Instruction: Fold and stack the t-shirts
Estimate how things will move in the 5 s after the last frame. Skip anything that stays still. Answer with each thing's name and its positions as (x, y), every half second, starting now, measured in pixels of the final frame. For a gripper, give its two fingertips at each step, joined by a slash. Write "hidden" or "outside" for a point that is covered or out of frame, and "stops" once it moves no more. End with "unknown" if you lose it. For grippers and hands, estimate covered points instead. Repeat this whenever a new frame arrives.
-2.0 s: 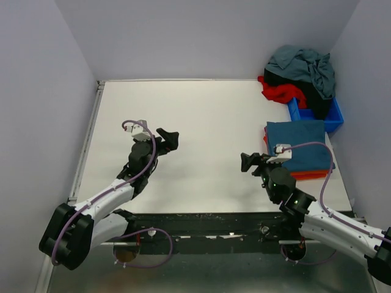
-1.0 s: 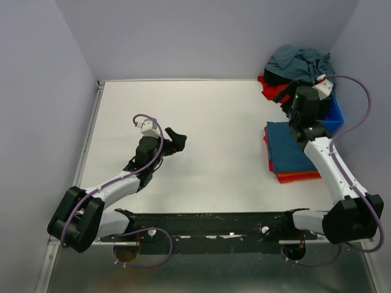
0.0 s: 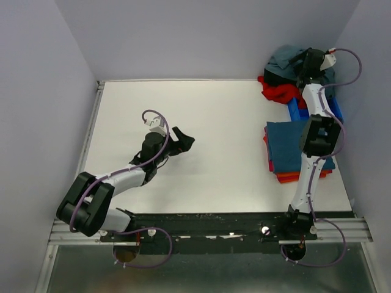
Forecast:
grey-blue t-shirt: (304, 68) (304, 69) (309, 79) (315, 74) (315, 87) (314, 87) (312, 88) (313, 87) (312, 81) (302, 74) (266, 86)
black t-shirt: (302, 92) (299, 85) (284, 90) (289, 80) (290, 90) stops
robot's right gripper: (293, 60)/(302, 74) (298, 72)/(298, 72) (306, 60)/(306, 60) (314, 43)/(314, 43) (320, 47)/(321, 48) (312, 54)/(320, 65) (310, 63)/(314, 69) (320, 64)/(320, 64) (325, 55)/(325, 55) (325, 23)/(325, 23) (267, 11)/(268, 11)

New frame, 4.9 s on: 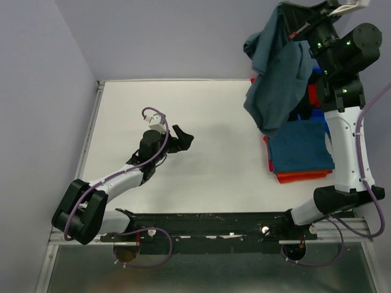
grey-blue t-shirt: (279, 73) (217, 137) (208, 145) (208, 145) (208, 145) (207, 140) (224, 133) (228, 139) (229, 140) (229, 140) (220, 133)
robot's left gripper: (177, 138)/(192, 136) (165, 133)/(181, 130) (168, 138)/(183, 135) (156, 137)/(172, 130) (155, 138)/(171, 130) (160, 140)/(175, 134) (169, 139)/(185, 136) (182, 139)/(195, 136) (185, 142)/(196, 139) (193, 137)/(193, 137) (176, 110)/(176, 110)
robot's right gripper: (285, 4)/(285, 4) (251, 75)/(262, 74) (211, 154)/(220, 150) (193, 177)/(202, 169) (190, 184)/(198, 175) (198, 161)/(198, 161) (269, 124)/(269, 124) (268, 142)/(268, 142) (269, 142)/(269, 142) (269, 143)/(269, 143) (260, 136)/(260, 136)

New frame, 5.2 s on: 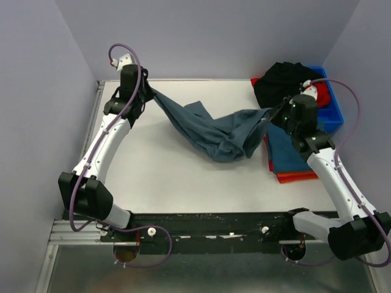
grey-blue t-shirt: (214, 129) (189, 106) (179, 125) (181, 142) (180, 148) (180, 148) (180, 148) (180, 148) (187, 141) (194, 131) (192, 122)
robot's left gripper: (150, 90)/(150, 90) (97, 78)/(97, 78) (73, 73)/(73, 73) (106, 98)/(106, 98) (111, 98)/(111, 98) (113, 98)/(113, 98) (113, 98)/(113, 98) (114, 97)/(114, 97) (118, 101)/(118, 101) (127, 92)/(127, 92) (124, 78)/(128, 72)
robot's right gripper: (270, 111)/(270, 111) (282, 86)/(282, 86) (287, 91)/(287, 91) (252, 97)/(262, 102) (223, 151)/(231, 151) (197, 186)/(206, 181) (189, 192)/(198, 186) (196, 187)/(196, 187) (222, 113)/(222, 113) (244, 50)/(244, 50) (244, 53)/(259, 58)

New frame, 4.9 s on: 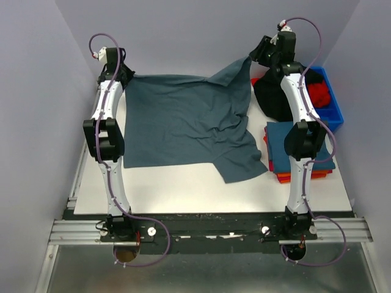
robot's left gripper: (128, 76)/(128, 76) (123, 101)/(135, 88) (120, 151)/(131, 136) (117, 166)/(126, 150) (115, 169)/(124, 154) (114, 171)/(123, 155) (115, 173)/(123, 158) (116, 177)/(123, 162) (119, 178)/(124, 167) (122, 167)/(123, 166) (122, 166)/(122, 166)
robot's right gripper: (248, 54)/(256, 57) (243, 92)/(256, 98) (257, 143)/(266, 147) (264, 175)/(269, 179) (262, 174)/(267, 178) (264, 173)/(264, 173) (270, 168)/(270, 168) (266, 179)/(266, 179) stops

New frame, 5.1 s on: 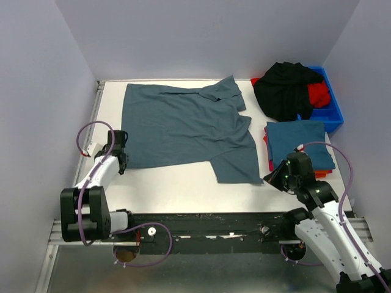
grey-blue t-shirt: (189, 128) (189, 128) (189, 128) (190, 128) (190, 129) (190, 130) (190, 125) (191, 131) (191, 136) (190, 129) (190, 123)
robot's left gripper: (121, 165)/(121, 165) (122, 169)/(122, 169) (123, 168)/(123, 168) (123, 169)/(123, 169) (121, 167)/(121, 167) (119, 167)/(119, 167) (114, 138)/(114, 138) (119, 170)/(119, 170) (120, 165)/(120, 165) (122, 148)/(122, 148) (122, 134)/(122, 134)
robot's right gripper: (265, 178)/(265, 178) (258, 179)/(268, 187) (259, 177)/(265, 185) (261, 176)/(261, 176) (270, 166)/(270, 166) (263, 178)/(263, 178) (271, 125)/(271, 125) (264, 172)/(264, 172) (254, 169)/(254, 169) (249, 125)/(249, 125) (246, 100)/(246, 100)

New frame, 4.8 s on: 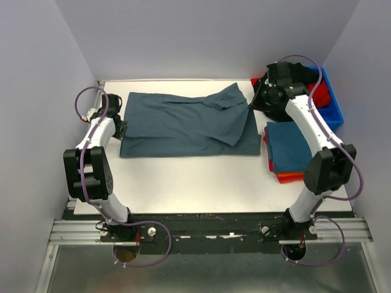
robot's left gripper: (123, 134)/(123, 134) (121, 131)/(121, 131) (123, 128)/(123, 128) (123, 123)/(123, 123) (119, 133)/(122, 121) (124, 157)/(127, 147) (127, 151)/(129, 142) (125, 153)/(128, 145) (124, 153)/(125, 151) (123, 149)/(124, 148) (122, 150)/(122, 150)
robot's right gripper: (249, 107)/(249, 107) (245, 98)/(245, 98) (252, 97)/(252, 97) (252, 99)/(253, 99) (251, 118)/(259, 124) (248, 144)/(254, 150) (247, 140)/(252, 145) (247, 140)/(252, 145) (248, 140)/(252, 145) (248, 140)/(253, 145) (249, 145)/(254, 151)

